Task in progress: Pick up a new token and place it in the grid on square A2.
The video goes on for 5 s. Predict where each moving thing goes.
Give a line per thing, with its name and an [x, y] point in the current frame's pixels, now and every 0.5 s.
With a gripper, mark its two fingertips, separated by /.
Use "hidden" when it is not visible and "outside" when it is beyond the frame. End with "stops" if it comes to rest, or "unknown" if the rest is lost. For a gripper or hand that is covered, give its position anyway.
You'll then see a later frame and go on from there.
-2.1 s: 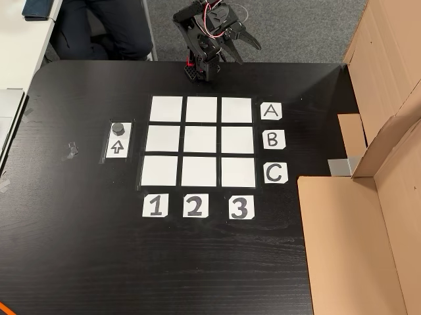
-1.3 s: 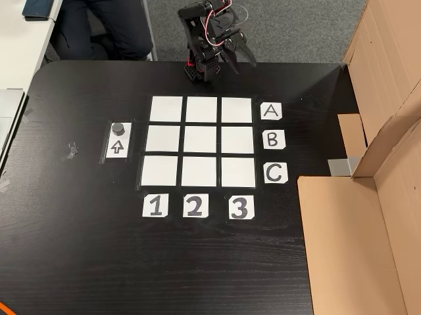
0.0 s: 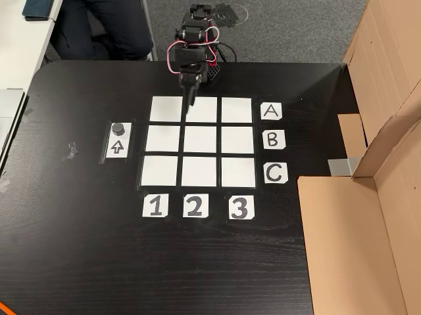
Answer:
gripper: [193, 108]/[190, 116] [172, 108]/[165, 117] [155, 111]/[146, 121] [143, 110]/[132, 120] [135, 110]/[124, 120] [129, 112]/[118, 122] [126, 116]/[115, 125] [123, 118]/[111, 128] [123, 121]/[112, 130] [124, 123]/[114, 133] [126, 125]/[117, 134]

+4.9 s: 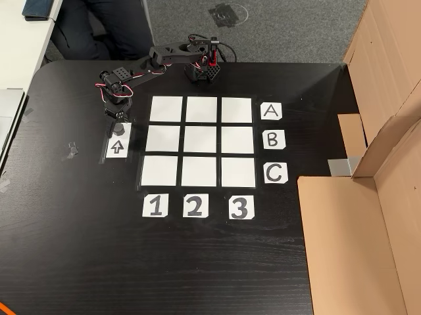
dark gray token: [118, 129] [119, 129] [119, 129] [118, 129] [118, 129] [120, 128] [122, 125] [122, 125] [133, 121] [150, 117] [180, 105]
gripper: [126, 125]/[116, 134] [125, 125]/[117, 133] [123, 124]/[116, 130] [123, 124]/[118, 128] [123, 124]/[118, 129] [124, 124]/[120, 128] [124, 124]/[123, 125] [123, 124]/[122, 124] [125, 121]/[124, 121] [151, 116]/[150, 117] [180, 104]/[180, 105]

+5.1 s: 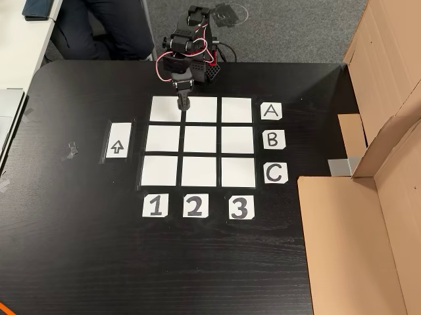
dark gray token: [184, 104] [195, 98] [197, 97] [199, 98] [200, 101] [200, 102] [200, 103] stops
gripper: [182, 102]/[182, 103] [192, 98]/[192, 99] [194, 97]/[195, 97] [195, 99]/[196, 99] [195, 101]/[196, 101] [196, 102]/[196, 102] [196, 103]/[197, 104] [196, 104]/[196, 105] [195, 106]/[196, 107] [196, 106]/[197, 108] [196, 105]/[203, 111]

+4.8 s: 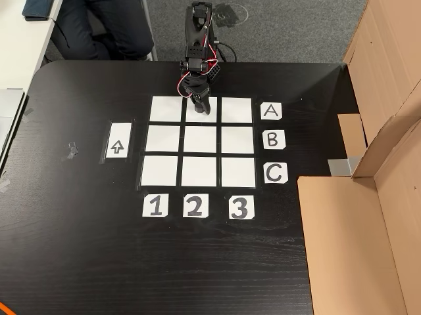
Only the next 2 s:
gripper: [196, 106]/[201, 110] [195, 103]/[205, 111] [191, 103]/[199, 111] [211, 108]/[220, 115] [245, 103]/[256, 106]

